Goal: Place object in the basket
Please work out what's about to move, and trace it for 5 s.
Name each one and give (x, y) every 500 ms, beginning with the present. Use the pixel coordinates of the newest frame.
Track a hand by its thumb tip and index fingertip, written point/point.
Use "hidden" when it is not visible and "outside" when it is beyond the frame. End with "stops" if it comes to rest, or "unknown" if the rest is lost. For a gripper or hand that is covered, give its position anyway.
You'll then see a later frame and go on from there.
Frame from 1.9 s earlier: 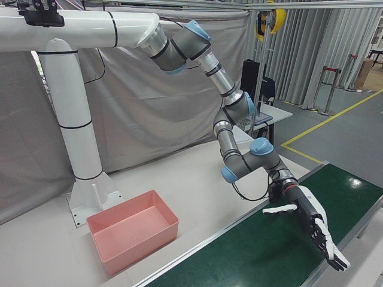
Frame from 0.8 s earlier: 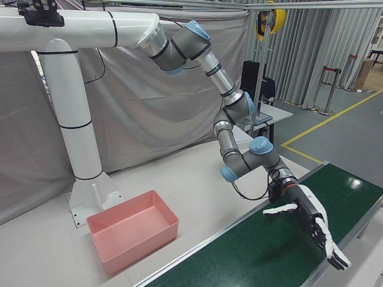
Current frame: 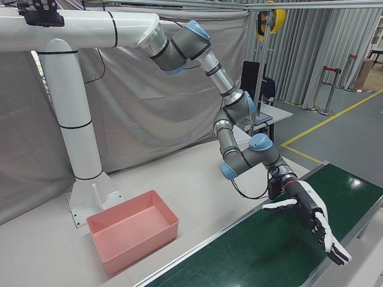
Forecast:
plastic bottle with yellow cap: hidden hidden hidden hidden hidden hidden hidden hidden hidden (168, 286) (182, 286)
five-fingered robot hand: (263, 207)/(328, 251) (264, 203)/(329, 246) (265, 200)/(329, 241) (267, 197)/(330, 236) (269, 197)/(330, 234) (271, 199)/(331, 237) (271, 202)/(329, 239) (268, 201)/(330, 240) (261, 208)/(322, 251) (253, 216)/(312, 264) (250, 216)/(310, 266)

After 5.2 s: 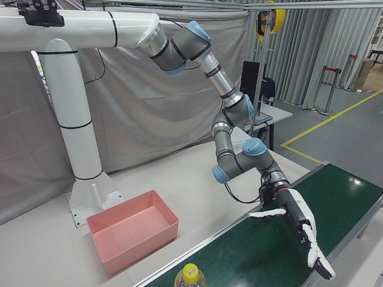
plastic bottle with yellow cap: (190, 285) (206, 278) (223, 271) (236, 264) (242, 256) (247, 249) (244, 241) (193, 235) (143, 228) (138, 218) (142, 206)
five-fingered robot hand: (250, 215)/(311, 265) (246, 218)/(304, 269) (241, 221)/(295, 274) (232, 226)/(281, 282) (231, 232)/(268, 272) (232, 238)/(255, 260) (226, 241)/(236, 250) (184, 225)/(182, 245) (141, 209)/(128, 240) (136, 199)/(124, 226) (139, 189)/(130, 211)

